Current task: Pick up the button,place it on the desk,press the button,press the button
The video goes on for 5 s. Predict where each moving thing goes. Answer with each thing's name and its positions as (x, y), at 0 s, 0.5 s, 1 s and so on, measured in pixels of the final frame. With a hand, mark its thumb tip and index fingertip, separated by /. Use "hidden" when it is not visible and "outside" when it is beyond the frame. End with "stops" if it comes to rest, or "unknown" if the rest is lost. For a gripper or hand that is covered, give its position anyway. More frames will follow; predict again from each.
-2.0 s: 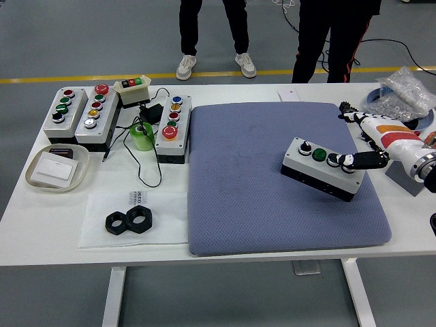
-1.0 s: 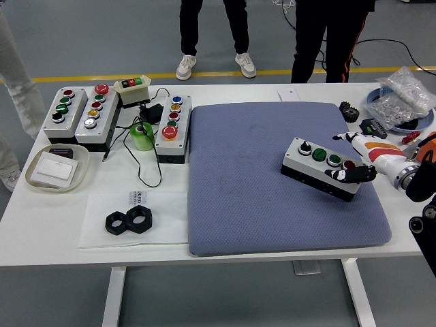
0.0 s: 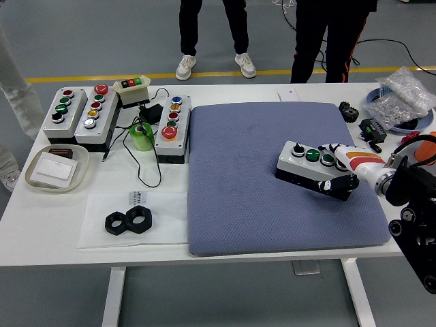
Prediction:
grey four-button control box: (317, 170) (313, 171) (312, 172) (310, 176) (311, 176) (313, 174) (306, 176) (297, 187) (287, 202) (285, 207) (287, 203)
white striped robot hand: (319, 185)/(319, 148) (312, 185)/(310, 147) (305, 188)/(302, 148) (306, 193)/(300, 151) (307, 194)/(301, 151) (310, 191)/(303, 148) (305, 196)/(294, 151) (297, 207)/(281, 163) (289, 224)/(266, 180) (287, 229)/(262, 186) (289, 225)/(265, 182)

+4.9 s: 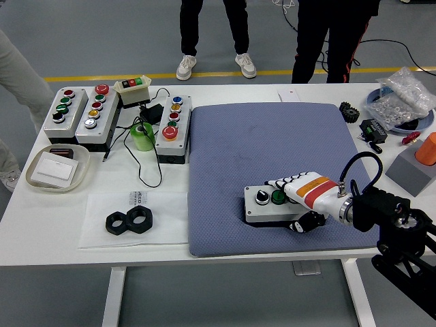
grey four-button control box: (287, 204) (288, 202) (288, 203) (287, 204) (288, 193) (287, 184) (284, 191) (288, 192) (290, 194) (290, 198) (290, 200)
white striped robot hand: (289, 226)/(264, 183) (291, 223)/(266, 180) (290, 224)/(265, 181) (289, 225)/(264, 183) (289, 213)/(266, 170) (289, 204)/(264, 161) (286, 210)/(261, 168) (289, 210)/(266, 169) (291, 213)/(269, 172) (290, 217)/(269, 176) (291, 218)/(269, 178)

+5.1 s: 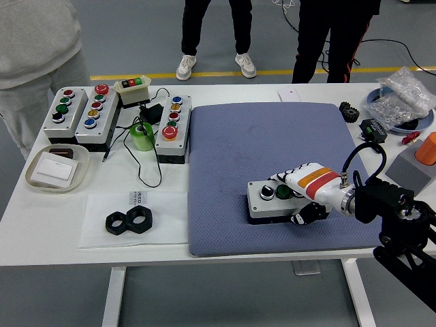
white striped robot hand: (291, 219)/(268, 178) (292, 219)/(270, 178) (285, 222)/(269, 175) (285, 217)/(266, 169) (287, 195)/(270, 142) (314, 157)/(295, 102) (349, 119)/(330, 77) (379, 98)/(359, 90) (397, 118)/(377, 114) (381, 138)/(362, 129) (344, 166)/(322, 163)

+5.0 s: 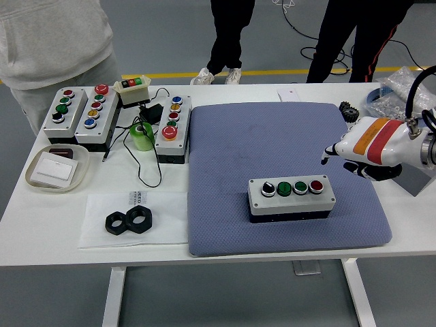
white striped robot hand: (344, 166)/(322, 163) (336, 181)/(316, 178) (332, 186)/(313, 184) (328, 188)/(310, 185) (332, 183)/(313, 180) (334, 183)/(316, 179) (333, 187)/(315, 183) (330, 189)/(313, 183) (337, 184)/(319, 181) (332, 191)/(315, 183) (331, 192)/(314, 183)
human hand with smartwatch: outside outside outside outside (188, 58)/(196, 66) (199, 122)/(215, 134) (198, 146)/(219, 159) (200, 155)/(224, 169) (206, 168)/(232, 181) (210, 169)/(237, 182) (212, 171)/(240, 184)

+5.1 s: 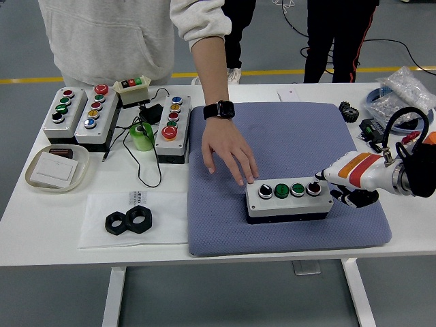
grey four-button control box: (289, 200) (290, 199) (295, 192) (313, 169) (316, 165) stops
white striped robot hand: (330, 192)/(314, 183) (330, 161)/(309, 156) (328, 122)/(309, 104) (342, 123)/(336, 72) (385, 93)/(381, 51) (388, 93)/(383, 55) (365, 99)/(363, 69) (373, 83)/(368, 65) (377, 82)/(372, 62) (375, 82)/(370, 67) (375, 84)/(366, 73)
human hand with smartwatch: (212, 172)/(241, 184) (224, 178)/(250, 188) (253, 178)/(270, 187) (276, 132)/(290, 132) (231, 51)/(240, 61) (56, 10)/(46, 7) outside outside outside outside outside

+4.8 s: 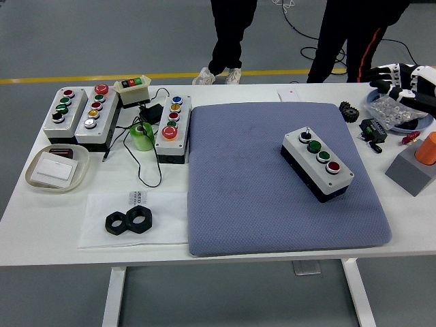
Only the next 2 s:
white striped robot hand: (370, 84)/(363, 75) (382, 85)/(371, 69) (391, 84)/(378, 64) (394, 81)/(380, 62) (398, 77)/(384, 59)

